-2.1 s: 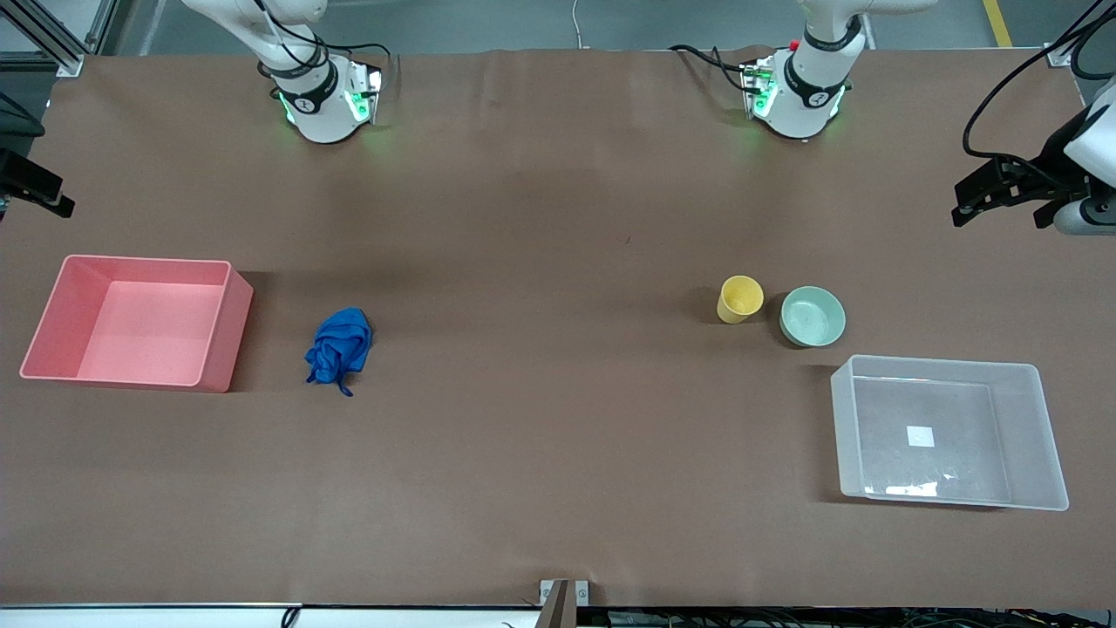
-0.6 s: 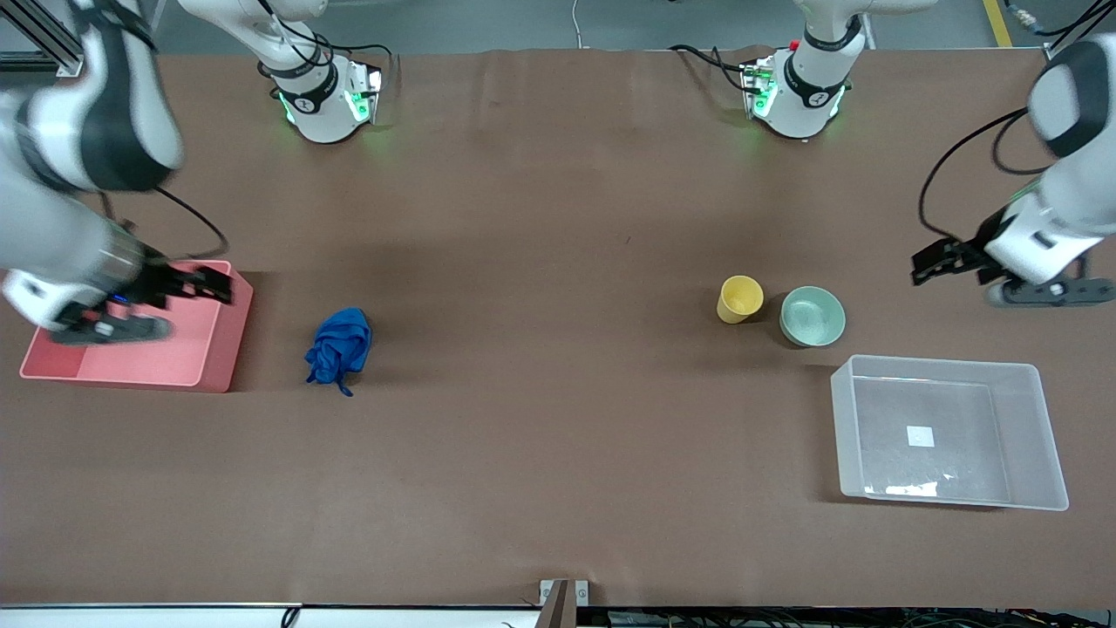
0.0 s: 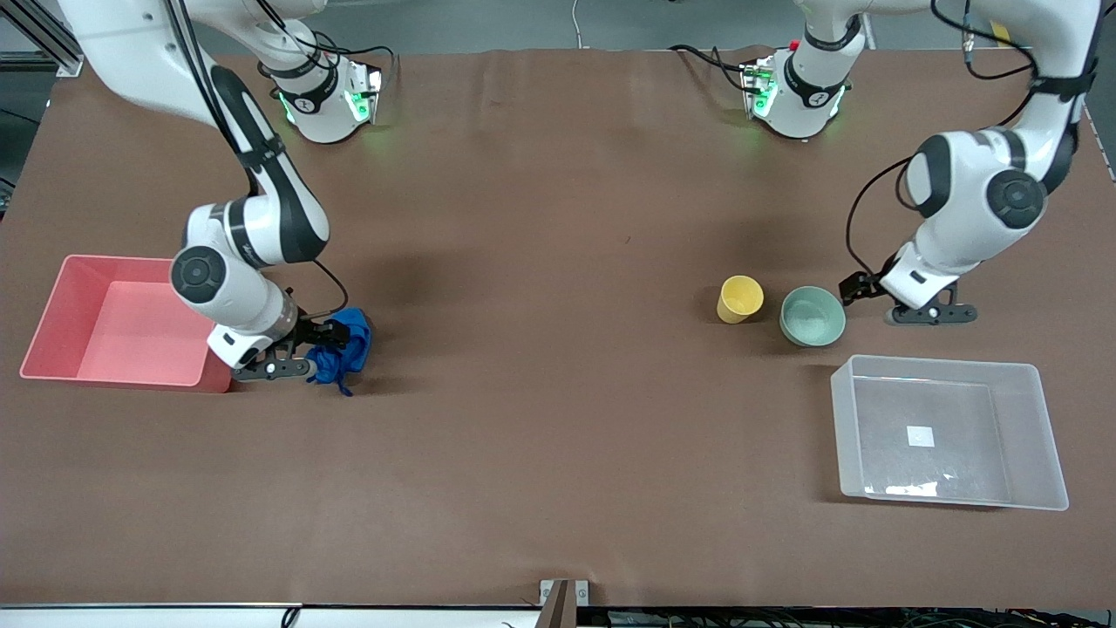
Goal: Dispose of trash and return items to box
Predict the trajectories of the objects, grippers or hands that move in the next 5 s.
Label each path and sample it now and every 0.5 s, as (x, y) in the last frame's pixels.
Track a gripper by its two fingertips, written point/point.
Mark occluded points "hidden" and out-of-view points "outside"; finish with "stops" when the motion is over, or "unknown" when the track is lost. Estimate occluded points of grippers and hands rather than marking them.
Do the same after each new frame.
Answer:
crumpled blue cloth: (340, 347) (340, 347) (337, 347) (283, 324) (180, 301) (141, 305) (162, 316) (178, 323) stops
mint green bowl: (813, 316) (813, 316) (811, 316) (839, 322) (893, 375) (910, 416) stops
robot's left gripper: (847, 302)/(894, 301) (822, 321)/(859, 321) (828, 325)/(832, 325) (859, 312)/(861, 312) (929, 383)/(931, 383) (939, 423)/(941, 423) (926, 417)/(935, 417) (944, 408)/(990, 411) (855, 336)/(911, 341) (766, 303)/(814, 314) (739, 300)/(770, 309)
robot's right gripper: (296, 348)/(342, 343) (305, 356)/(349, 353) (320, 358)/(334, 357) (277, 332)/(284, 332) (138, 305)/(146, 305) (109, 315)/(117, 314) (148, 322)/(162, 320) (120, 333)/(169, 326) (46, 297)/(112, 293) (52, 244)/(124, 253) outside/(41, 214)

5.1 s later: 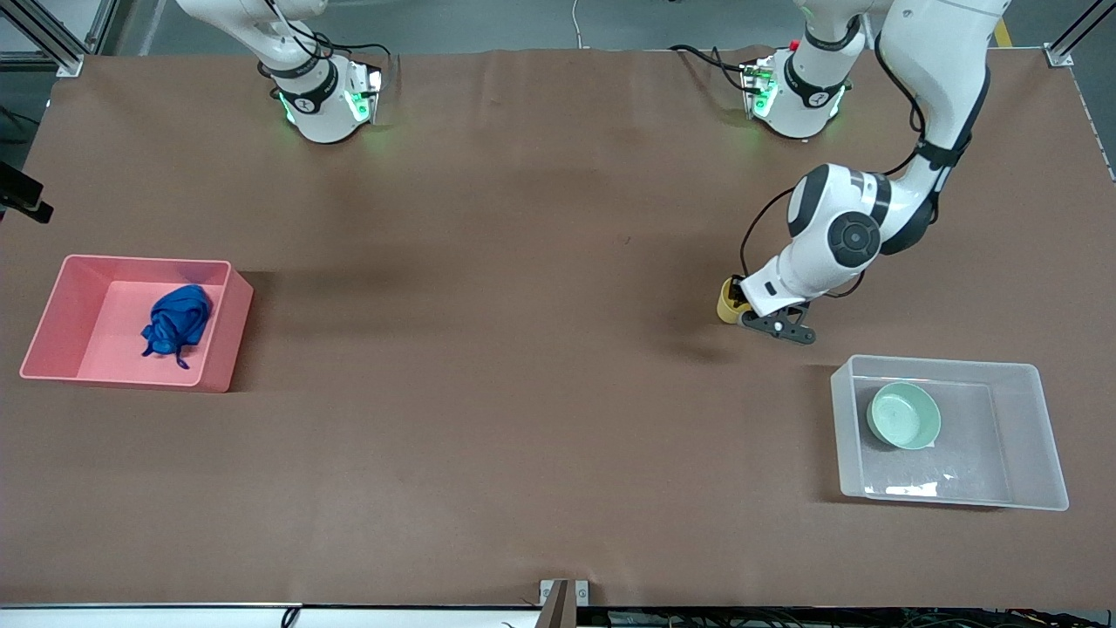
yellow cup: (739, 298) (736, 302) (844, 349) (914, 404) (902, 409) stops
robot's left gripper: (736, 302)/(762, 310) (749, 311)/(750, 312) (859, 359)/(861, 360) (934, 412)/(936, 412) (915, 413)/(924, 413) (947, 403)/(1000, 407) (925, 309)/(989, 314) (922, 250)/(993, 256) (941, 217)/(1015, 220) stops

